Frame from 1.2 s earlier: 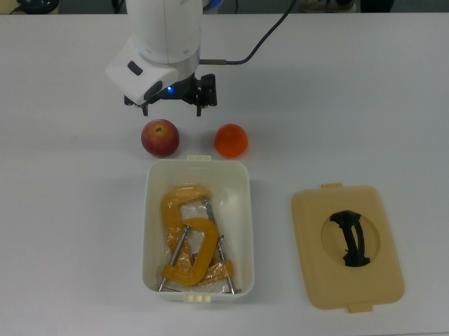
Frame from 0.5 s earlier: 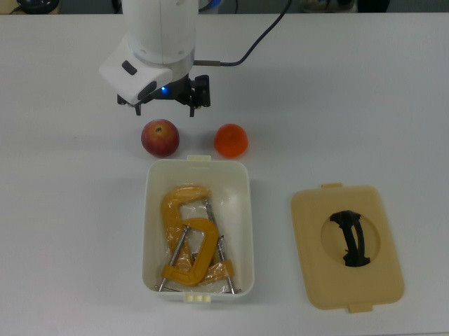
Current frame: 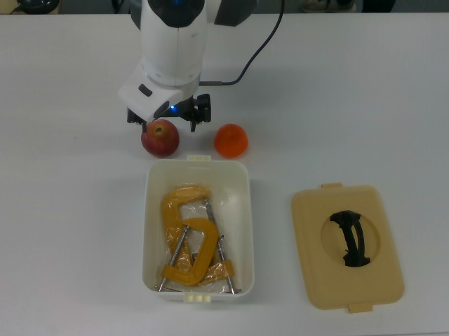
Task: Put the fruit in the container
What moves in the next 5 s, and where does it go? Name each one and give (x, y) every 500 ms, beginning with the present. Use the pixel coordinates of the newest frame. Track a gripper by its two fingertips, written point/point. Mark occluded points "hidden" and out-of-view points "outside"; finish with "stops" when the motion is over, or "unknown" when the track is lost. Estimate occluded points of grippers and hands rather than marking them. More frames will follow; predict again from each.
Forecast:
red apple: (160, 138) (158, 138) (152, 141) (153, 142) (167, 146) (190, 199) (184, 207) (188, 205) stops
gripper: (146, 129)/(191, 129) (137, 125)/(178, 124) (134, 135)/(169, 133) (133, 138)/(171, 138) (142, 132)/(188, 134) (170, 191)/(213, 193) (160, 123)/(207, 124) (195, 107)/(236, 100) (203, 136)/(239, 126) (210, 149)/(239, 140) (212, 134)/(246, 127)

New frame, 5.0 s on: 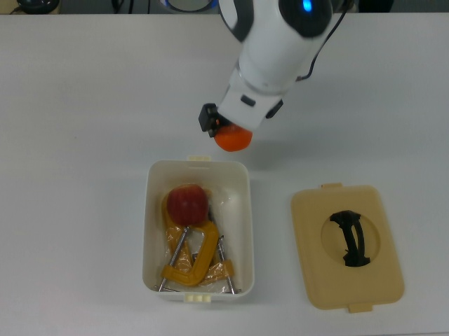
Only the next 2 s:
orange fruit: (233, 132) (201, 186) (213, 272) (211, 276) (211, 276)
gripper: (212, 134)/(246, 127) (180, 181)/(223, 184) (164, 166)/(211, 169) (150, 98)/(199, 92) (152, 97)/(200, 91)

